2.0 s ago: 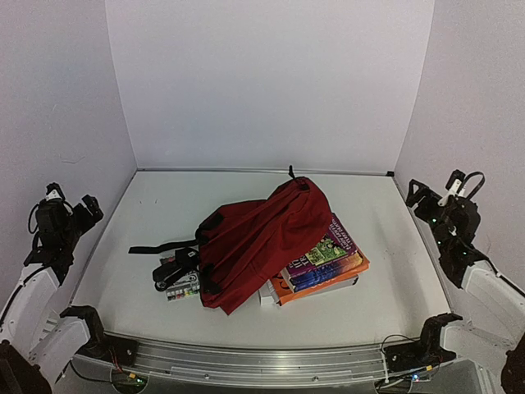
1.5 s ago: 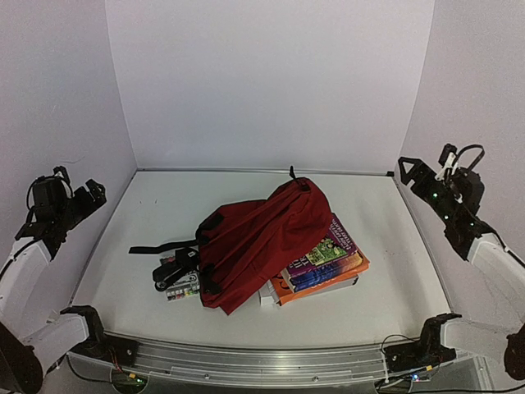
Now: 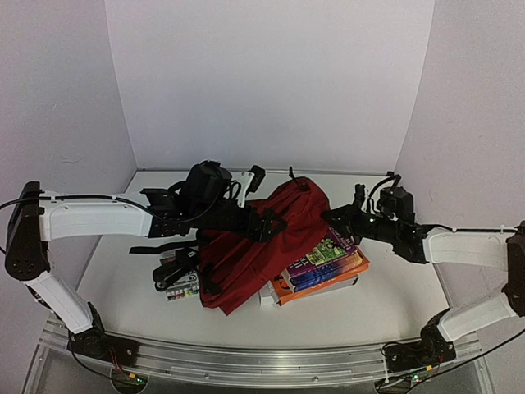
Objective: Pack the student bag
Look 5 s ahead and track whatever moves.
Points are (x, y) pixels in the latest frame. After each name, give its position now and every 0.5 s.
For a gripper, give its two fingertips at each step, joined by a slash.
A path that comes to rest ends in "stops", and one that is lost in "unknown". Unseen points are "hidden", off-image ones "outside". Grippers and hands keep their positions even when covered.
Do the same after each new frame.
red backpack: (259, 239) (248, 229) (234, 217) (224, 206) (224, 201) (226, 203) (230, 202) (232, 200) (233, 199) (234, 200) (242, 202)
robot's left gripper: (258, 217)/(286, 225) (241, 188)/(269, 196) (202, 183)/(236, 192) (196, 164)/(219, 172) (193, 175)/(211, 182) (209, 184)/(212, 184) (207, 181)/(208, 181) (210, 182)/(210, 182) (209, 182)/(210, 182) (209, 184)/(210, 184) (203, 184)/(217, 186)
robot's right gripper: (322, 215)/(323, 217) (284, 156)/(284, 157) (241, 158)/(242, 159) (222, 134)/(223, 135) (222, 136)/(223, 136) (222, 141)/(223, 141) (216, 168)/(246, 164) (211, 235)/(227, 228) (210, 241)/(221, 237) (212, 232)/(212, 231) (222, 207)/(223, 207)

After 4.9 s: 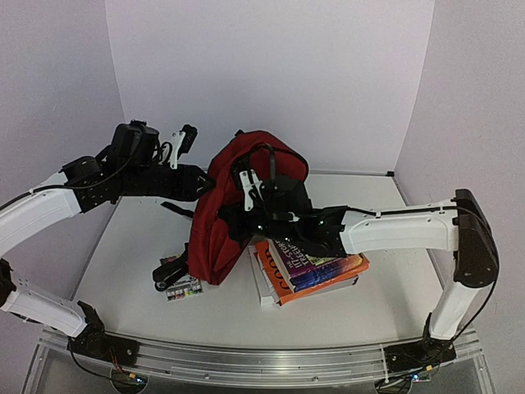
red backpack: (241, 202) (244, 201) (244, 205) (239, 199) (246, 205) (249, 207) (249, 206) (253, 186) (235, 189) (238, 189) (250, 190)
robot's left gripper: (204, 183)/(215, 184) (199, 199)/(216, 205) (204, 204)/(204, 204) (193, 197)/(193, 197) (192, 183)/(210, 188) (259, 159)/(278, 172) (268, 164)/(269, 164) (236, 125)/(237, 125) (190, 147)/(192, 147) (190, 123)/(202, 125) (187, 130)/(209, 137)
robot's right gripper: (221, 211)/(222, 211) (226, 194)/(226, 194) (240, 178)/(241, 177) (279, 148)/(280, 148) (279, 158)/(280, 158) (278, 160)/(278, 160) (284, 157)/(284, 157) (324, 150)/(325, 150) (306, 171)/(306, 171) (303, 159)/(303, 159) (302, 159)/(302, 159)

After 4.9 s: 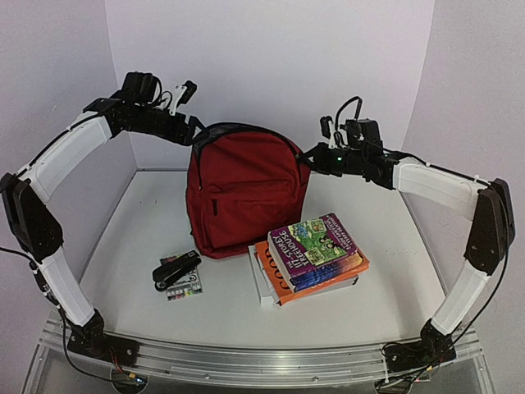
red backpack: (245, 189) (262, 193) (260, 196) (258, 199) (258, 199) (255, 193) (250, 192) (245, 199) (240, 205) stops
robot's left gripper: (190, 130)/(208, 135) (211, 134)/(230, 136) (255, 153)/(272, 143) (256, 176)/(272, 162) (274, 177)/(280, 171) (274, 145)/(274, 145) (267, 124)/(267, 123) (243, 154)/(243, 154) (241, 182)/(241, 182) (243, 190)/(243, 189) (236, 192)/(237, 192)
robot's right gripper: (302, 159)/(302, 159) (302, 163)/(302, 163) (288, 190)/(288, 190) (288, 195)/(289, 195) (289, 195)/(289, 195) (297, 188)/(298, 188) (295, 204)/(296, 205) (292, 175)/(315, 179) (273, 167)/(304, 164) (261, 173)/(287, 161) (273, 182)/(274, 181)

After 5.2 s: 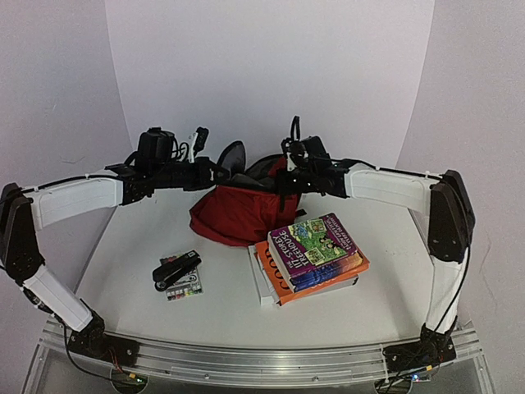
red backpack: (244, 201) (241, 191) (231, 209) (230, 211) (230, 211) (235, 187) (244, 159) (236, 171) (227, 181) (219, 193) (216, 194)
robot's left gripper: (226, 174)/(227, 174) (219, 122)/(219, 121) (199, 159)/(199, 159) (199, 170)/(199, 170) (201, 172)/(201, 172) (178, 155)/(178, 155) (173, 179)/(177, 173) (166, 192)/(187, 178) (173, 132)/(196, 134) (222, 124)/(241, 138) (236, 114)/(236, 114)
robot's right gripper: (281, 181)/(282, 181) (281, 153)/(283, 154) (302, 189)/(330, 202) (282, 178)/(313, 183) (292, 189)/(301, 190) (285, 101)/(286, 101) (276, 68)/(276, 68) (256, 86)/(256, 86) (247, 87)/(248, 87) (240, 103)/(240, 103) (240, 107)/(246, 105)

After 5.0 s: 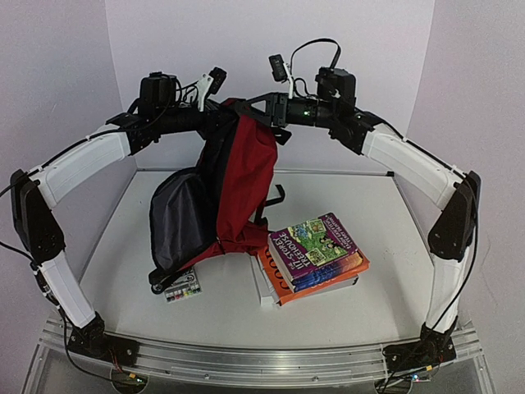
red backpack: (216, 194) (212, 188) (210, 187) (213, 184) (216, 181) (213, 184) (210, 187) stops
purple Treehouse book: (313, 245) (313, 245) (313, 245) (313, 245) (313, 245) (313, 245) (313, 245) (311, 246) (303, 246) (295, 247) (288, 249)
robot's left gripper: (236, 114)/(236, 114) (214, 90)/(215, 90) (209, 95)/(209, 95) (187, 104)/(188, 104) (180, 124)/(180, 124) (171, 133)/(171, 133) (163, 136)/(163, 135) (162, 137)/(162, 137) (160, 138)/(161, 138) stops
robot's right gripper: (240, 107)/(246, 105) (265, 119)/(291, 117) (252, 182)/(267, 178) (250, 154)/(251, 154) (248, 149)/(250, 148) (258, 154)/(286, 153) (316, 207)/(341, 209) (322, 230)/(340, 233) (328, 245)/(342, 249) (314, 266)/(327, 270) (311, 253)/(332, 251)

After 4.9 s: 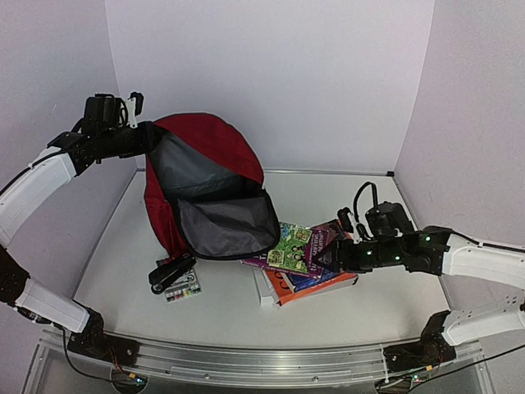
purple Treehouse book: (288, 249) (288, 249) (289, 247) (298, 240) (315, 221) (290, 190) (249, 174) (229, 166) (226, 170) (218, 180) hidden
robot's left gripper: (159, 138)/(159, 138) (157, 138)/(158, 138) (160, 138)/(161, 138) (161, 138)/(161, 138) (160, 137)/(160, 136) (163, 137)/(164, 137) (166, 137)/(166, 137) (167, 140)/(167, 139) (167, 141)/(168, 141) (165, 140)/(166, 140) (173, 144)/(173, 144)
robot's right gripper: (314, 260)/(332, 262) (278, 259)/(307, 243) (261, 271)/(288, 244) (278, 256)/(292, 243) (305, 238)/(314, 233) (310, 184)/(320, 183) (246, 175)/(256, 176) (230, 152)/(240, 154) (236, 152)/(245, 155) (236, 168)/(245, 170) (224, 159)/(232, 161)

